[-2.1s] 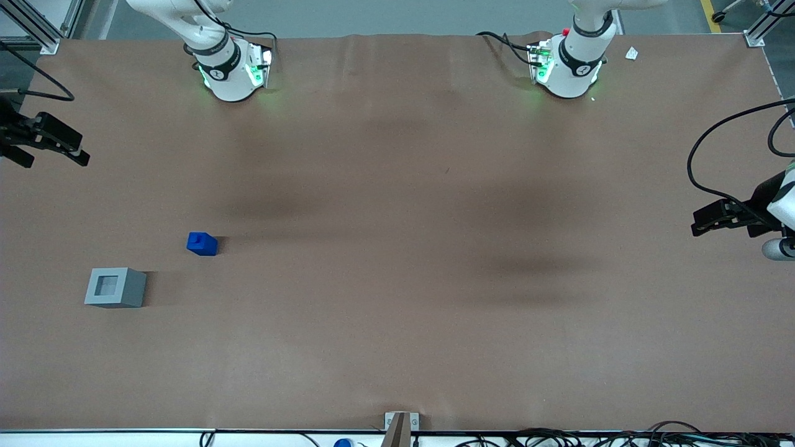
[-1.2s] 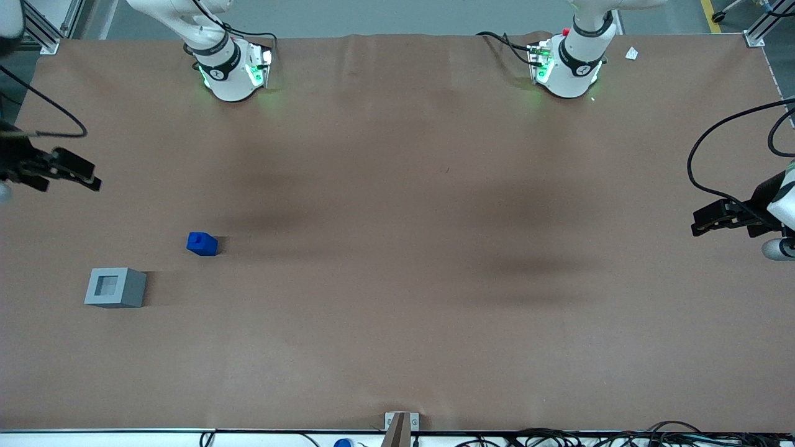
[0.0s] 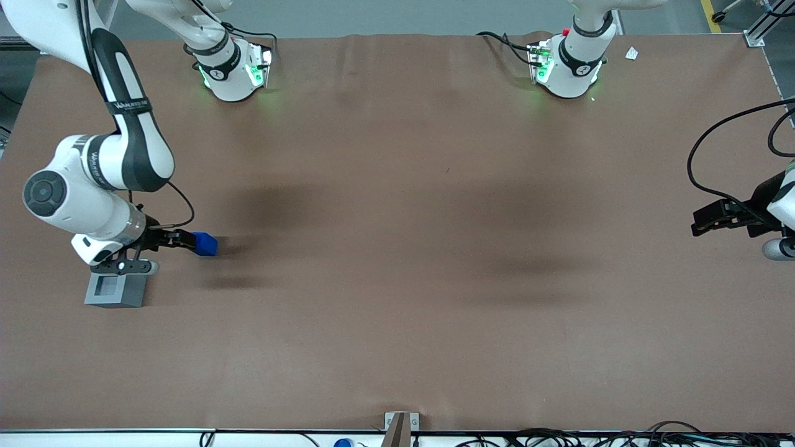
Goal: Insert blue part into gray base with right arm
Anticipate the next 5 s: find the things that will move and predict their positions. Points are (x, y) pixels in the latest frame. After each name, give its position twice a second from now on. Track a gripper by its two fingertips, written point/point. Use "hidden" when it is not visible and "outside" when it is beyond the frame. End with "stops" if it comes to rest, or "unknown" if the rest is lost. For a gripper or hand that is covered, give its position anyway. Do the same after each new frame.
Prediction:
blue part: (202, 243) (202, 243) (202, 243) (204, 245) (199, 250) (168, 258) (131, 268) (104, 275) (101, 278) stops
gripper: (158, 248)/(193, 247) (172, 245)/(204, 244) (182, 244)/(213, 243) (191, 244)/(211, 244) (190, 248)/(207, 247) (148, 258)/(166, 259) (106, 267)/(126, 268) (85, 278)/(104, 279) (81, 283)/(101, 282) stops

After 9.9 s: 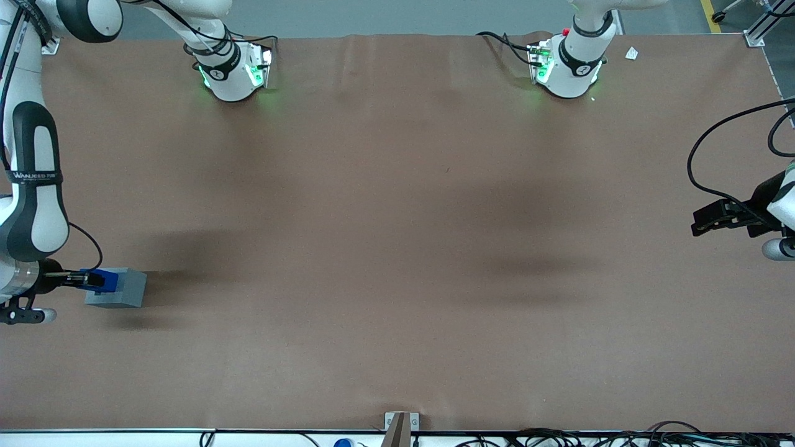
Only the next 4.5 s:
gripper: (84, 282)/(103, 282) (84, 282)/(103, 282) (84, 282)/(103, 282) (84, 282)/(103, 282) (84, 282)/(103, 283) (87, 284)/(121, 284) (87, 283)/(121, 283) (49, 275)/(89, 274) outside/(48, 221) outside/(46, 164)

